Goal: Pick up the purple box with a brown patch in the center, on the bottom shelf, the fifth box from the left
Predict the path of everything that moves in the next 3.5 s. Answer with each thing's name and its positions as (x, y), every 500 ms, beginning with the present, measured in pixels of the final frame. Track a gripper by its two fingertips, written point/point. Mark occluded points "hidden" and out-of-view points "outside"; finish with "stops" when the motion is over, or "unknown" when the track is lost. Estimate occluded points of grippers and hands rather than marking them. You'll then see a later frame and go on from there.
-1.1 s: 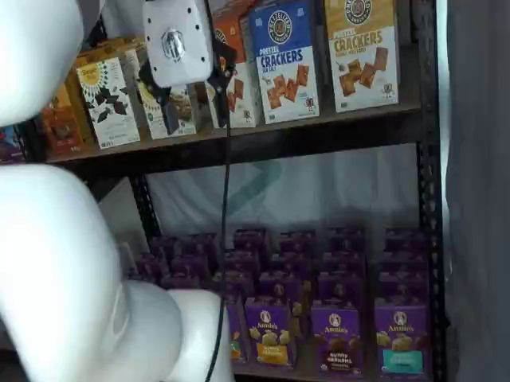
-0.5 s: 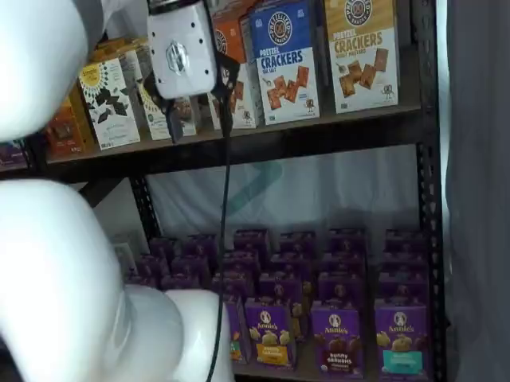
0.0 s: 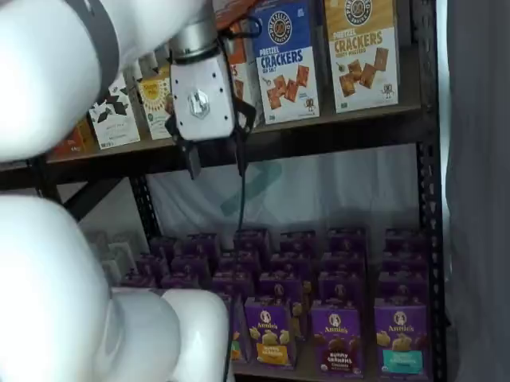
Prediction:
gripper: (197, 169)/(241, 166) (217, 219)/(258, 220) (244, 265)/(282, 264) (259, 293)/(296, 293) (260, 309)/(295, 309) (264, 322)/(298, 323) (276, 316)/(308, 316) (291, 298)/(323, 298)

